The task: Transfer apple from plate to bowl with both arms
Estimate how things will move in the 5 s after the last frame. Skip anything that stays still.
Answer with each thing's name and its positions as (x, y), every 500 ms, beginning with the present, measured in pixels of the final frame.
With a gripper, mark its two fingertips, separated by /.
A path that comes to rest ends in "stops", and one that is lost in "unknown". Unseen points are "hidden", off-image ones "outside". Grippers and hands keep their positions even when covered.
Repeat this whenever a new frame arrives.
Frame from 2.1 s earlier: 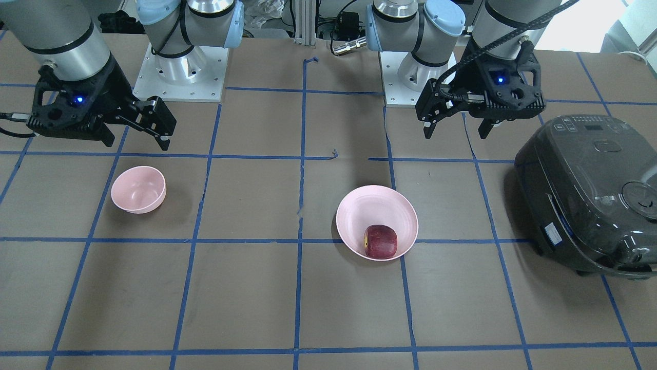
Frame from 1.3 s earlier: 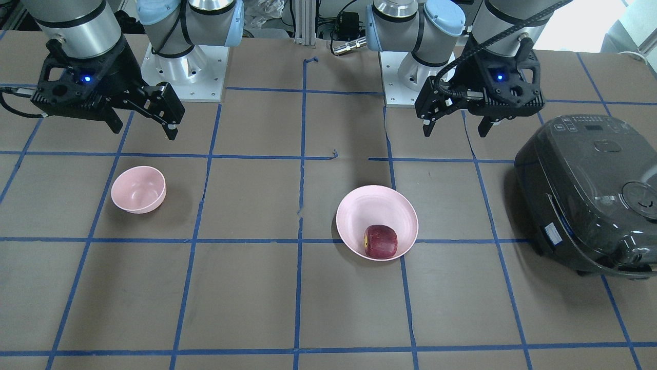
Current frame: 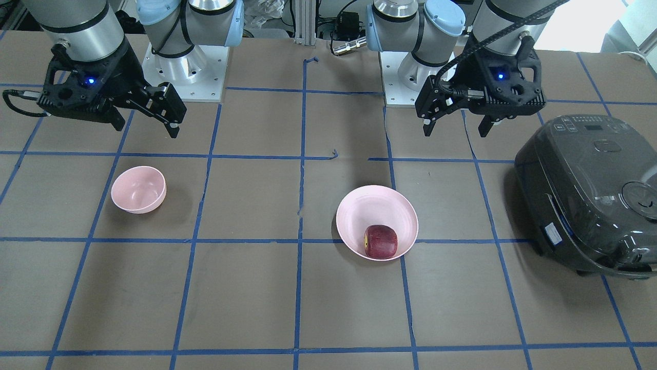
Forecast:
red apple: (380, 242) (380, 242) (380, 242) (380, 242) (380, 242) (380, 242) (380, 242) (380, 242) (381, 241) (389, 235) (395, 230)
small pink bowl: (139, 189) (139, 189) (139, 189) (139, 189) (139, 189) (139, 189) (139, 190) (139, 190) (148, 189) (200, 182) (231, 182)
robot's left gripper: (478, 134)/(428, 134) (472, 139)/(422, 138) (466, 157)/(416, 155) (451, 196)/(404, 195) (423, 232)/(382, 230) (407, 245)/(368, 244) (398, 248)/(360, 246) (392, 251)/(364, 249) (397, 249)/(367, 248) (407, 244)/(376, 243) (412, 233)/(380, 232)
robot's right gripper: (174, 134)/(124, 128) (176, 131)/(126, 125) (169, 136)/(119, 131) (121, 159)/(71, 152) (110, 180)/(68, 181) (131, 187)/(94, 187) (144, 185)/(110, 186) (131, 188)/(125, 188) (127, 191)/(125, 191) (187, 183)/(184, 183) (223, 182)/(221, 182)

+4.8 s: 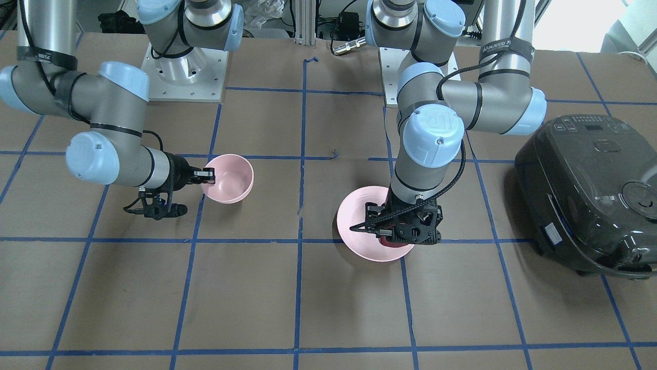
red apple: (393, 232) (397, 227) (360, 212) (318, 197) (277, 182) (246, 173) (241, 182) (238, 187) stops
small pink bowl: (227, 178) (235, 186) stops
robot's left gripper: (409, 238)/(378, 237) (413, 233)/(382, 231) (403, 227)/(371, 224) (358, 211)/(327, 210) (285, 182)/(254, 183) (258, 176)/(228, 178) (255, 187)/(226, 190) (252, 189)/(223, 192) (250, 191)/(221, 195) (249, 192)/(219, 195) (250, 183)/(210, 185)
robot's right gripper: (212, 180)/(210, 180) (224, 185)/(221, 185) (222, 190)/(198, 190) (193, 169)/(154, 169) (157, 136)/(113, 140) (140, 108)/(94, 113) (137, 97)/(90, 102) (135, 92)/(88, 99) (133, 90)/(85, 96) (130, 91)/(81, 97) (128, 90)/(79, 96)

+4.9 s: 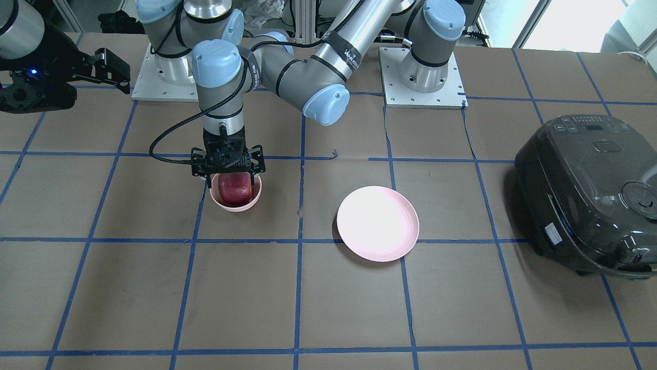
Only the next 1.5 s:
robot's left gripper: (250, 185)/(211, 188) (285, 181)/(244, 182) (382, 180)/(335, 177) (465, 147)/(415, 142)
robot's right gripper: (126, 90)/(77, 95) (127, 107)/(77, 112) (156, 137)/(104, 140) (176, 156)/(124, 155)

